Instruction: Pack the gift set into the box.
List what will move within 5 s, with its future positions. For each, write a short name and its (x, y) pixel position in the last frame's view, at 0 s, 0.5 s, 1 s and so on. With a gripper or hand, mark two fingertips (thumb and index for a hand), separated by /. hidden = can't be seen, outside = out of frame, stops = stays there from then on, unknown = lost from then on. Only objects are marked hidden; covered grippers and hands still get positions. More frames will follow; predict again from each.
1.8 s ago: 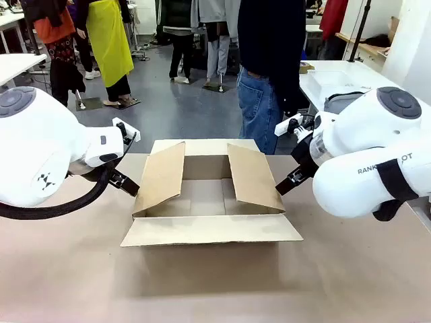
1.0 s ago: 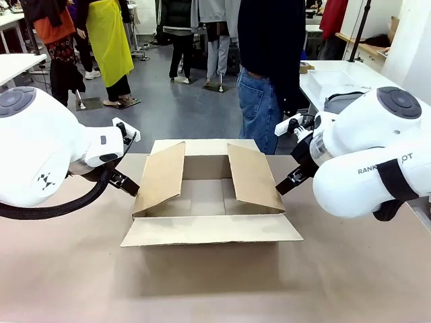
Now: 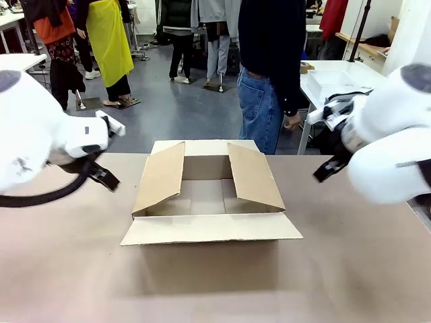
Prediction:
grey zippered pouch: (349, 104) (349, 104) (349, 104) (349, 102) (346, 91) (341, 79) (334, 85) stops
hand on the left: (300, 124)/(291, 129) (301, 119)/(294, 124) (349, 78)/(349, 82) (360, 84)/(368, 87) (357, 85)/(369, 88) (353, 73)/(363, 79) (349, 81)/(359, 83) outside outside outside outside
robot's left gripper: (118, 192)/(94, 176) (86, 131)/(56, 130) outside outside outside outside (125, 177)/(106, 197) (142, 179)/(121, 197) (175, 124)/(146, 146) (205, 143)/(171, 157) (181, 165)/(143, 171)
robot's right gripper: (337, 164)/(312, 180) (374, 147)/(346, 150) outside outside outside (422, 160)/(419, 128) (297, 170)/(269, 162) (283, 179)/(253, 174) stops

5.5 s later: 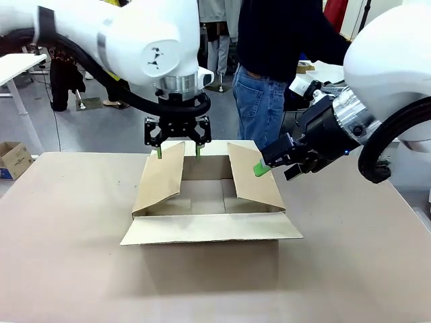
robot's left gripper: (197, 155)/(161, 156) (194, 169)/(161, 169) (179, 172)/(146, 169) (164, 156)/(129, 156) (131, 155)/(95, 163) (116, 171)/(82, 185) (120, 167)/(86, 179) stops
robot's right gripper: (285, 178)/(255, 173) (285, 179)/(255, 173) (285, 179)/(255, 173) (285, 179)/(255, 173) (285, 179)/(256, 173) (285, 179)/(256, 173) (283, 179)/(254, 174) (232, 175)/(193, 176) (254, 167)/(216, 175) (263, 163)/(229, 168) (259, 176)/(227, 181)

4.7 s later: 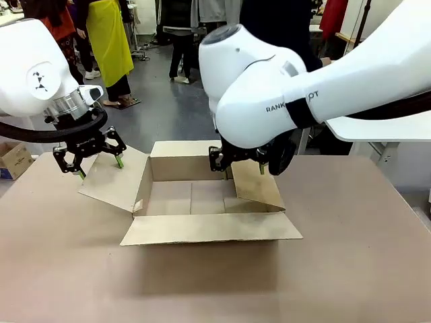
white plastic basket: hidden hidden hidden hidden (310, 75) (288, 84) (281, 94) (265, 93) (230, 95) (220, 135) (209, 175)
grey zippered pouch: hidden hidden hidden hidden hidden (271, 83) (260, 92) (238, 88) (206, 84) (193, 128) (180, 171)
white rectangular case: hidden hidden hidden hidden hidden (305, 84) (298, 94) (282, 96) (250, 100) (241, 144) (233, 187)
hand on the left: outside outside outside outside (297, 73)/(295, 81) (259, 70)/(261, 85) (250, 77)/(249, 94) (231, 71)/(224, 92) (199, 67)/(184, 79) (188, 111)/(169, 125) (177, 155)/(154, 170)
hand on the right: outside outside outside outside outside (313, 70)/(318, 75) (309, 80)/(314, 85) (300, 81)/(305, 89) (275, 83)/(278, 100) (264, 118)/(272, 139) (253, 154)/(266, 178)
robot's right gripper: (260, 172)/(227, 177) (257, 172)/(225, 177) (263, 163)/(232, 168) (288, 153)/(254, 156) (318, 161)/(283, 155) (327, 173)/(294, 164) (324, 170)/(291, 161) stops

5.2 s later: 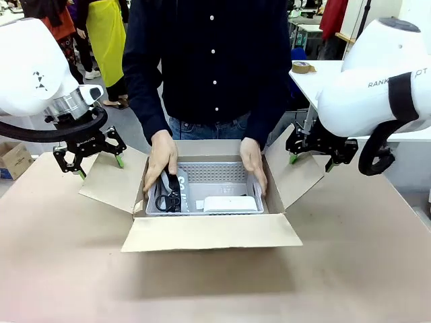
brown cardboard box: (209, 196) (209, 196) (209, 196) (209, 196) (209, 196) (209, 197) (209, 199) (209, 199) (208, 200) (213, 205) (211, 208)
hand on the left: (173, 173)/(147, 188) (218, 116)/(222, 126) outside outside (172, 143)/(166, 152) (126, 133)/(135, 151) (156, 148)/(157, 171) (122, 181)/(147, 194) (121, 191)/(141, 204) (169, 168)/(145, 184) (187, 154)/(163, 162)
hand on the right: (249, 168)/(264, 193) (234, 123)/(239, 131) (263, 148)/(267, 153) (262, 149)/(266, 155) (261, 148)/(265, 155) (292, 130)/(280, 145) (251, 158)/(257, 163) (252, 154)/(257, 164) (232, 159)/(244, 163) (229, 168)/(247, 173) (242, 179)/(261, 195)
robot's left gripper: (119, 166)/(85, 179) (119, 166)/(85, 179) (80, 137)/(52, 161) outside outside outside stops
robot's right gripper: (325, 170)/(292, 161) (325, 170)/(292, 161) (351, 157)/(325, 135) (426, 180)/(425, 142) (419, 162)/(413, 125) stops

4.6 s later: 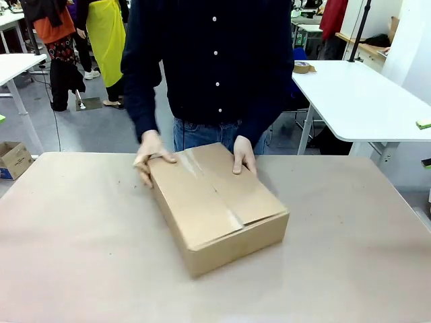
hand on the left: (175, 161)/(147, 172) (191, 152)/(166, 159) (193, 152)/(165, 168) stops
hand on the right: (236, 172)/(255, 178) (243, 181)/(262, 199) (240, 156)/(257, 175) stops
robot's left gripper: outside outside (51, 130)/(49, 155) (99, 146)/(100, 160) (128, 128)/(129, 134) (154, 168)/(160, 160) (172, 197)/(182, 173) (185, 201)/(194, 174) (199, 193)/(200, 168) (192, 195)/(191, 172) (187, 193)/(187, 170)
robot's right gripper: (421, 164)/(415, 127) (421, 164)/(415, 127) (325, 162)/(314, 140) (283, 170)/(276, 160) (253, 161)/(254, 164) (241, 154)/(243, 164) (233, 155)/(237, 173) (221, 171)/(225, 194) (222, 175)/(224, 198) (228, 176)/(229, 196) (228, 175)/(230, 195)

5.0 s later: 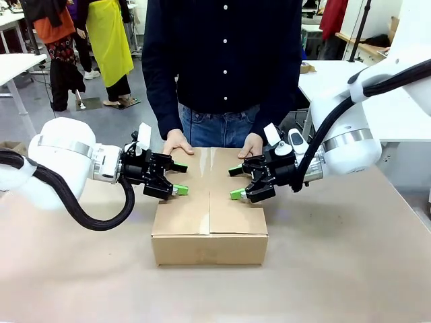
brown tape roll: (301, 67) (301, 67) (301, 67) (301, 67) (306, 63) (284, 64) (242, 61) (241, 87) (223, 120) (220, 123) (216, 126)
hand on the left: (193, 153)/(165, 168) (190, 141)/(180, 151) (209, 147)/(202, 155) (230, 142)/(222, 147) (264, 113)/(258, 119) (269, 75)/(272, 85) (230, 69)/(235, 81) (203, 63)/(207, 69) (206, 133)/(197, 138) (218, 176)/(206, 182) (231, 219)/(214, 225)
hand on the right: (240, 157)/(257, 175) (244, 141)/(247, 152) (276, 117)/(279, 125) (292, 82)/(299, 84) (299, 61)/(311, 58) (286, 59)/(294, 68) (245, 36)/(255, 70) (239, 67)/(244, 83) (229, 102)/(236, 116) (224, 109)/(232, 121) (218, 116)/(229, 127)

